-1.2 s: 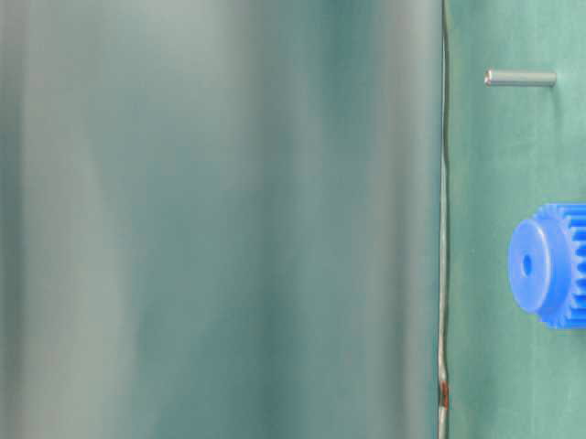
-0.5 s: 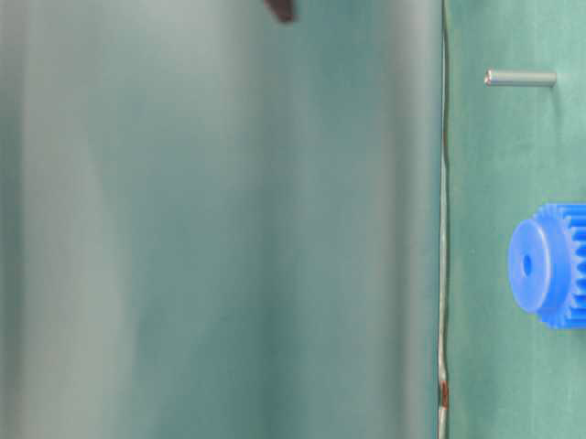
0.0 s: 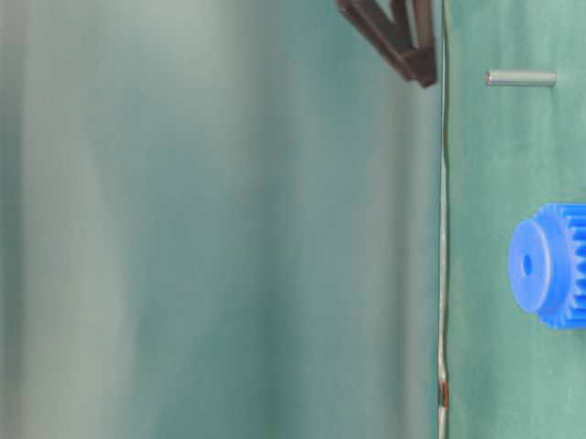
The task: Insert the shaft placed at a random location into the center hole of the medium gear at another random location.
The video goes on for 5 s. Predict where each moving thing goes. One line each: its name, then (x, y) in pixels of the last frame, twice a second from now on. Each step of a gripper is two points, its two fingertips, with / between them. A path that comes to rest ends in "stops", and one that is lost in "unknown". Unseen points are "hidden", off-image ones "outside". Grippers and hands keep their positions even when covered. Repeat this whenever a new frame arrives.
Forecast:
silver metal shaft: (520, 79) (520, 79) (520, 78) (513, 79) (477, 82) (427, 86) (426, 104) (438, 197) (445, 250) (452, 268) (479, 267)
black robot gripper: (428, 85)/(409, 80) (476, 99)/(453, 91) (500, 107)/(480, 99) (485, 106)/(477, 102) (448, 108)/(442, 105) (400, 113)/(395, 110) (398, 132)/(393, 128) (407, 227)/(402, 223) (414, 281)/(410, 277) (420, 298)/(416, 294) (449, 300)/(444, 295)

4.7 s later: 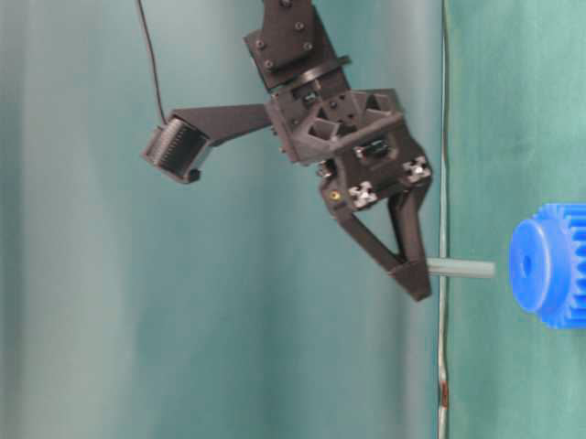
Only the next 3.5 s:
silver metal shaft: (454, 268) (492, 267) (503, 266) (539, 265) (552, 265) stops
black robot gripper: (422, 298)/(418, 294) (465, 301)/(458, 296) (476, 300)/(470, 295) (510, 298)/(503, 294) (522, 296)/(515, 292) (521, 298)/(511, 291) (510, 304)/(487, 287) (458, 294)/(440, 280)

